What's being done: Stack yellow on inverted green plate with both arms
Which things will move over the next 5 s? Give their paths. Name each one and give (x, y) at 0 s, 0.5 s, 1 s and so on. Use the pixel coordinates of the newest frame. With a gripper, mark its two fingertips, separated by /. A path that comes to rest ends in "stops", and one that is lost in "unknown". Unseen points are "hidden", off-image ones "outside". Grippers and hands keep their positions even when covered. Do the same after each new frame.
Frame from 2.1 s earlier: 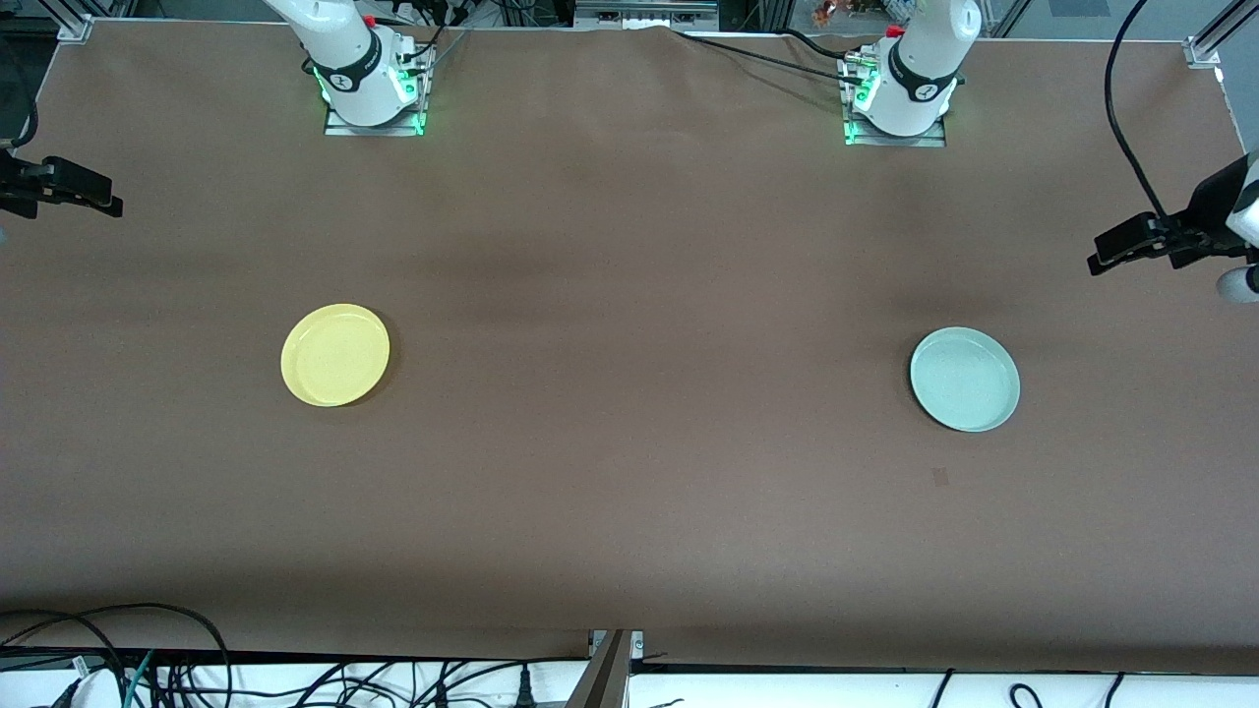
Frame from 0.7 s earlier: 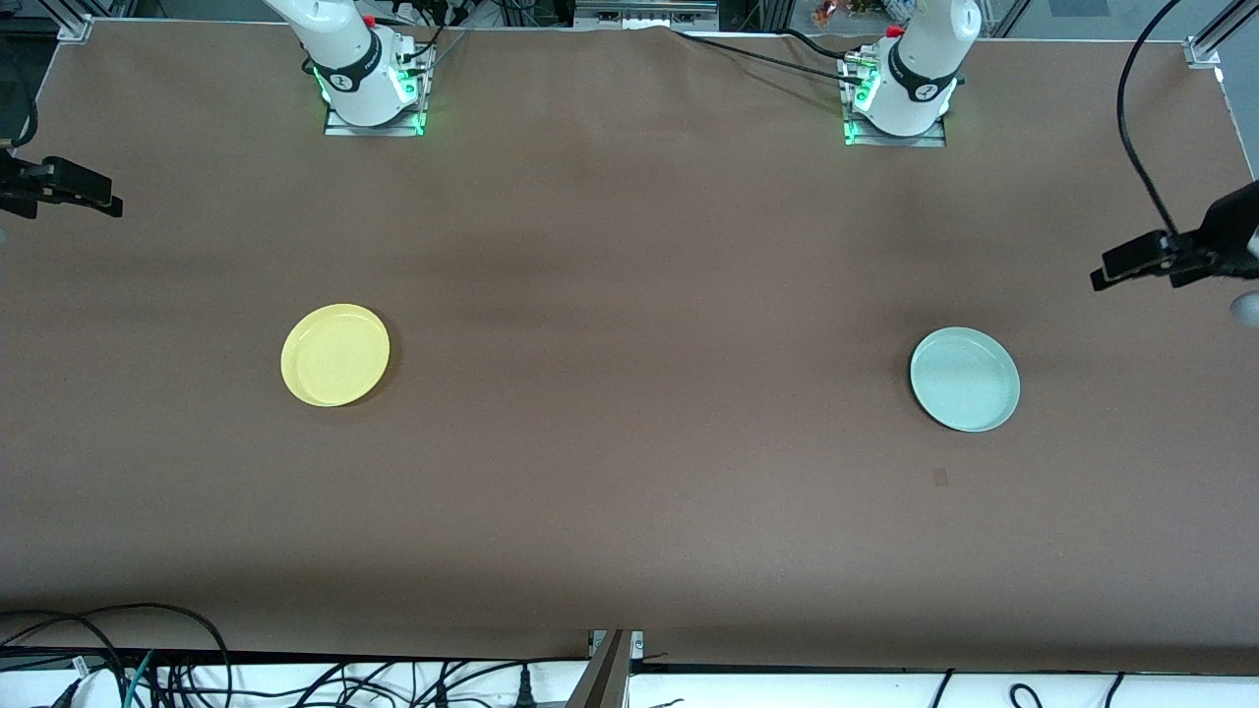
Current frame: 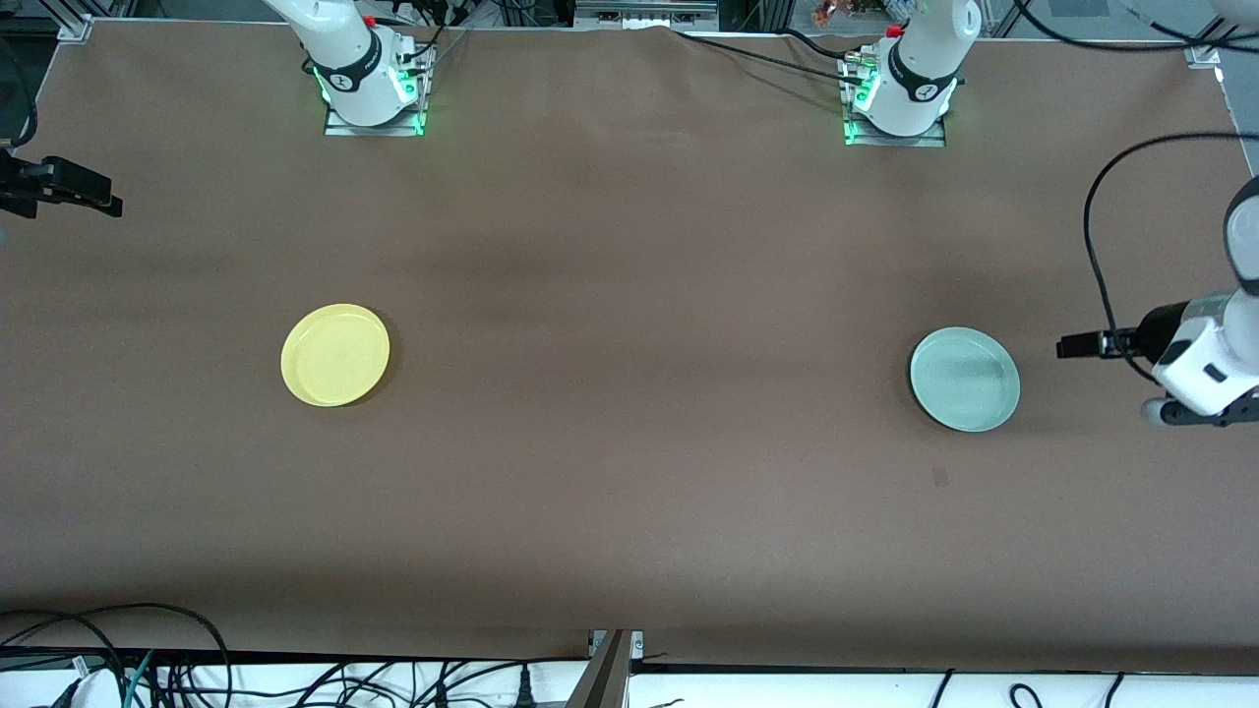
robot's left gripper: (1059, 353)/(1123, 350) (1014, 379)/(1067, 375) (998, 364)/(1049, 360) (988, 364)/(1036, 361) (991, 362)/(1032, 359) (999, 356)/(1028, 354) (1001, 355)/(1022, 354) (997, 354)/(1018, 353) (1006, 354)/(1009, 354) (1008, 357)/(1010, 357) (1006, 376)/(1009, 376)

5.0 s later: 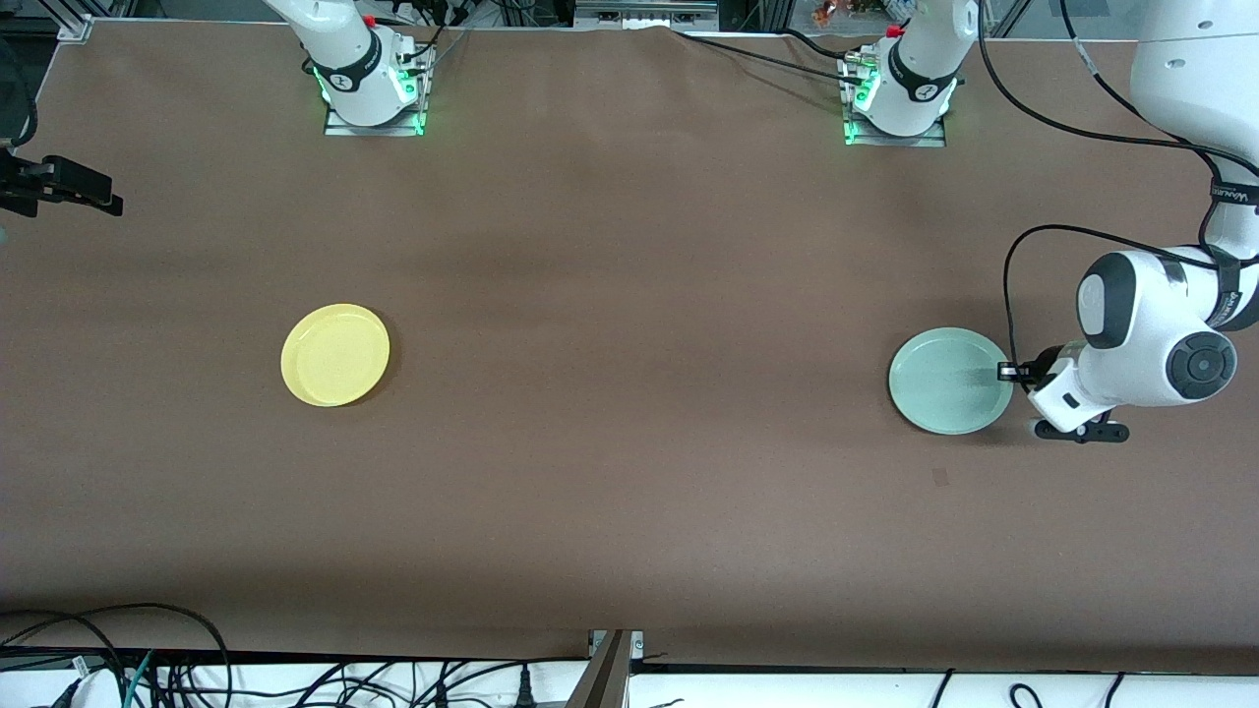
pale green plate: (950, 382) (904, 382) (815, 372) (744, 354) (701, 344) (672, 342) (651, 339) (635, 329) (624, 319) (599, 297) (586, 296)
robot's left gripper: (1007, 375)/(1009, 375) (970, 377)/(972, 378) (868, 354)/(870, 354) (770, 325)/(772, 325) (726, 308)/(728, 308) (685, 301)/(686, 300) (664, 300)/(665, 298) (644, 288)/(644, 287) (634, 287)/(639, 277) (589, 265)/(610, 241) (538, 280)/(576, 270)

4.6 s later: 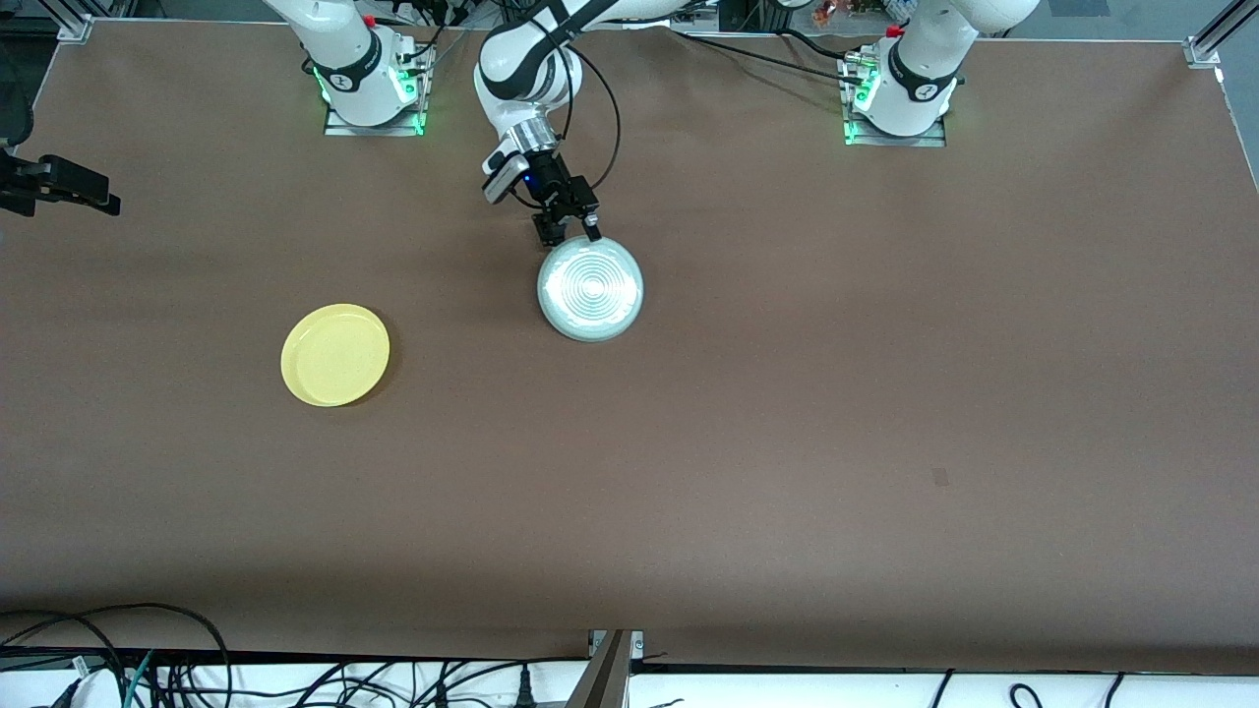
pale green plate: (590, 289) (585, 298) (580, 307) stops
robot's left gripper: (573, 262)/(599, 242) (532, 288)/(573, 281) (505, 293)/(551, 293) (494, 306)/(545, 300) (501, 350)/(553, 332) (537, 380)/(584, 347) (635, 352)/(686, 312) (751, 280)/(807, 240) (884, 185)/(954, 163) (1022, 137)/(1104, 132) (1052, 184)/(1139, 181)

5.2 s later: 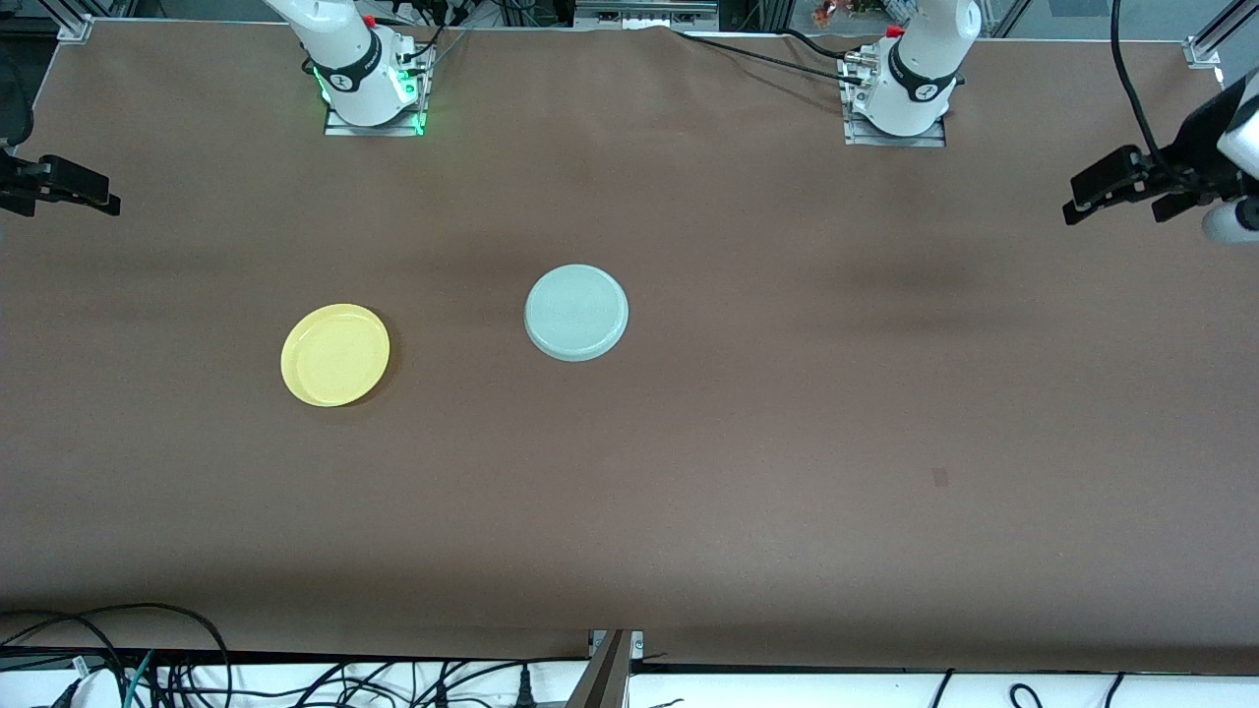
robot's left gripper: (1068, 215)/(1151, 212) (1054, 235)/(1135, 234) (1050, 236)/(1130, 235) (1069, 239)/(1148, 234) (1061, 240)/(1140, 236) (1063, 256)/(1142, 251) (1061, 268)/(1139, 264) stops
robot's right gripper: (35, 208)/(114, 207) (35, 208)/(114, 207) (35, 208)/(114, 207) (35, 208)/(114, 207) (35, 208)/(114, 207) (61, 216)/(138, 212) (133, 268)/(199, 263) (225, 323)/(277, 322) (255, 344)/(293, 348) (286, 348)/(288, 349) (292, 343)/(293, 343)

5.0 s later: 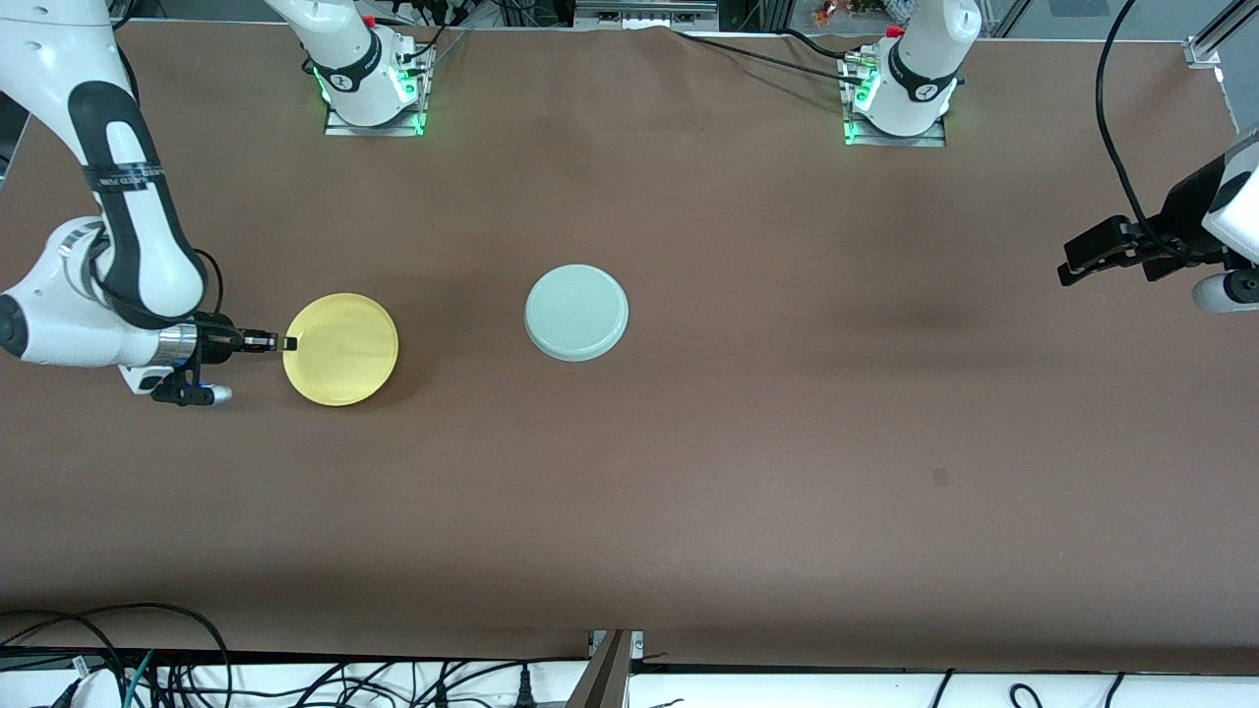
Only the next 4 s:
yellow plate: (340, 348) (420, 332) (500, 316) (575, 302) stops
robot's left gripper: (1065, 277)/(1143, 272) (1079, 279)/(1158, 273) (1083, 288)/(1162, 282) (1076, 294)/(1155, 288) (1081, 295)/(1160, 288) (1084, 295)/(1163, 288) (1090, 295)/(1170, 288) (1113, 296)/(1193, 286) (1113, 296)/(1193, 286)
robot's right gripper: (292, 344)/(293, 344) (387, 346)/(388, 345) (491, 331)/(492, 330) (528, 326)/(529, 325) (512, 338)/(534, 325) (407, 336)/(456, 310) (240, 292)/(301, 274) (159, 257)/(228, 245) (71, 203)/(150, 198)

